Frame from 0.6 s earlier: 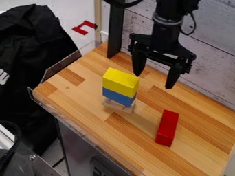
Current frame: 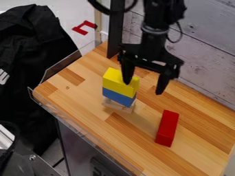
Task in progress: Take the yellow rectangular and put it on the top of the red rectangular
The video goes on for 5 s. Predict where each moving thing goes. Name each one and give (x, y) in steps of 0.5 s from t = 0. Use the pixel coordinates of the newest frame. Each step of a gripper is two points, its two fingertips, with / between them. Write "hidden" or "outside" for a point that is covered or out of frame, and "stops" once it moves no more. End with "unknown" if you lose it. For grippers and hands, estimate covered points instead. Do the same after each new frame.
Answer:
yellow rectangular block: (121, 82) (121, 82) (121, 82) (121, 82) (121, 83) (122, 83) (124, 74) (134, 69) (166, 93) (176, 122) (175, 123)
black robot gripper: (127, 84)/(158, 94) (124, 85)/(151, 87) (121, 86)/(145, 79) (119, 87)/(138, 72) (119, 90)/(136, 76) (121, 95)/(136, 82) (120, 87)/(137, 77) (127, 82)/(147, 75) (153, 103)/(176, 104) (160, 127)/(183, 136) (159, 128)/(181, 137)

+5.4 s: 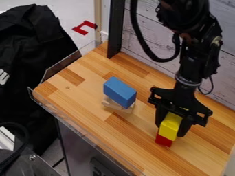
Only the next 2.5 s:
yellow rectangular block: (174, 123) (169, 118) (167, 118) (169, 116) stops
black robot gripper: (159, 127)/(180, 137) (154, 123)/(175, 132) (153, 124)/(174, 132) (154, 121)/(176, 130) (152, 123)/(180, 133) (143, 104)/(177, 113)

